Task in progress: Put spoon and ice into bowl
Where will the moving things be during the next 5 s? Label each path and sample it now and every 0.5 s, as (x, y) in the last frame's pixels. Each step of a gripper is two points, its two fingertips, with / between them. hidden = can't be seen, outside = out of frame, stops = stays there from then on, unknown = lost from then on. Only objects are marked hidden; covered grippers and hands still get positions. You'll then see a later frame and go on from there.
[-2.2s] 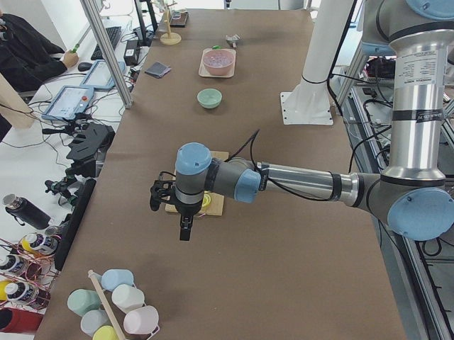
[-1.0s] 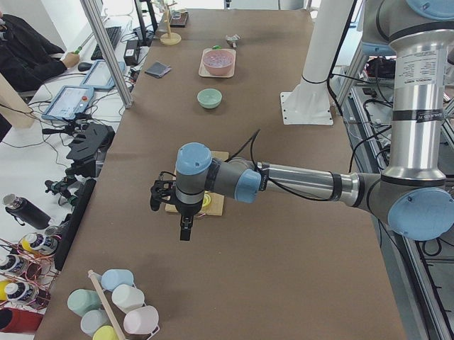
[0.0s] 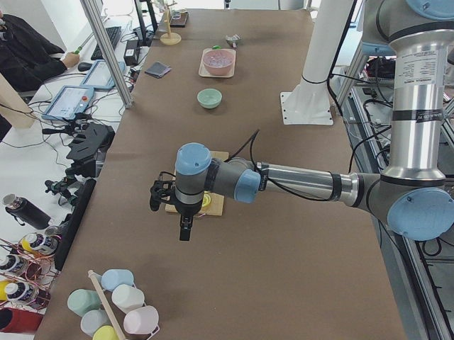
robot's left gripper: (185, 237)/(188, 213) (184, 236)/(187, 212) (183, 235)/(186, 211) (182, 235)/(186, 210) (182, 234)/(186, 210) (176, 220)/(183, 197) (171, 183)/(180, 164) (177, 163)/(184, 147) (187, 163)/(192, 148) (193, 168)/(197, 156) (195, 171)/(199, 160)
robot's right gripper: (230, 10)/(232, 5) (230, 10)/(232, 5) (230, 10)/(232, 5) (230, 10)/(232, 5) (230, 11)/(232, 6) (228, 11)/(229, 6) (221, 10)/(221, 6) (218, 15)/(218, 10) stops

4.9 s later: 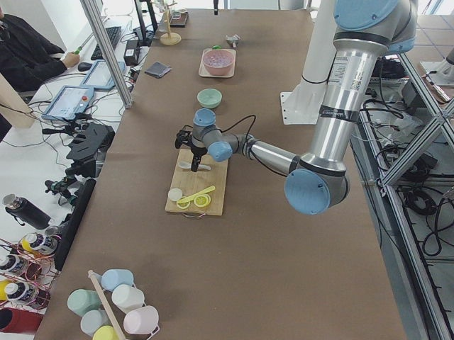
white spoon: (194, 166) (194, 163) (194, 159) (194, 150) (196, 127) (198, 111) (204, 108) (209, 104) (213, 102) stops
robot's left gripper: (195, 171)/(198, 159) (196, 169)/(198, 163) (197, 166)/(198, 164) (196, 150)/(197, 148) (198, 121)/(199, 118) (201, 113)/(201, 110) (212, 104)/(213, 102) stops
robot's right gripper: (218, 17)/(219, 13) (218, 17)/(219, 13) (218, 17)/(219, 13) (216, 15)/(217, 12) (216, 23)/(218, 19) (216, 43)/(217, 37) (216, 53)/(217, 46) (216, 61)/(217, 55) (215, 65)/(215, 60) (217, 66)/(217, 61) (218, 67)/(218, 63)

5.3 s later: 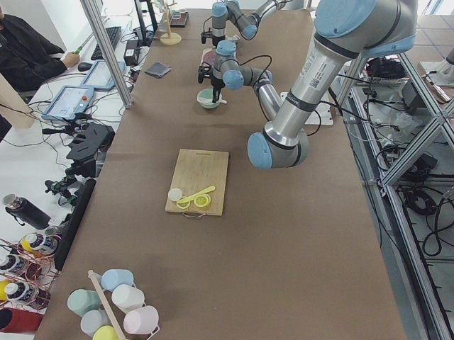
white spoon: (213, 102) (213, 102) (213, 103) (213, 103) (213, 102) (213, 102) (213, 102) (214, 100) (218, 96) stops
robot's left gripper: (214, 102)/(214, 100) (214, 103)/(214, 101) (214, 103)/(214, 101) (214, 103)/(214, 101) (214, 103)/(214, 101) (214, 103)/(214, 100) (214, 103)/(214, 100) (214, 103)/(214, 100) (220, 98)/(220, 96) (223, 94)/(223, 92) (221, 94)/(222, 91)

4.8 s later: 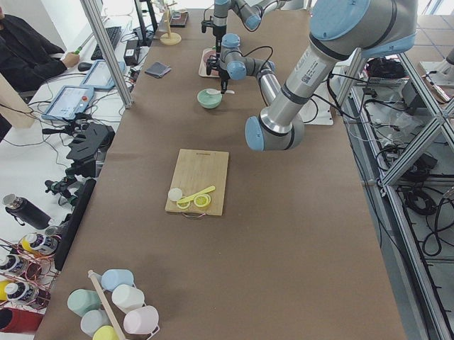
clear ice cube: (219, 57) hidden hidden hidden hidden hidden hidden hidden (208, 98) stops
robot's left gripper: (222, 93)/(223, 91) (219, 94)/(219, 90) (207, 100)/(209, 89) (197, 114)/(201, 101) (191, 119)/(196, 105) (188, 122)/(193, 108) (175, 144)/(178, 128) (170, 181)/(176, 161) (187, 214)/(192, 191) (197, 229)/(199, 206) (199, 232)/(201, 208)
robot's right gripper: (218, 59)/(218, 57) (217, 60)/(217, 58) (214, 64)/(214, 62) (207, 79)/(208, 77) (208, 92)/(208, 90) (208, 78)/(211, 70) (215, 44)/(215, 35) (223, 22)/(222, 14) (237, 8)/(235, 2) (242, 6)/(241, 1) (241, 6)/(241, 1)

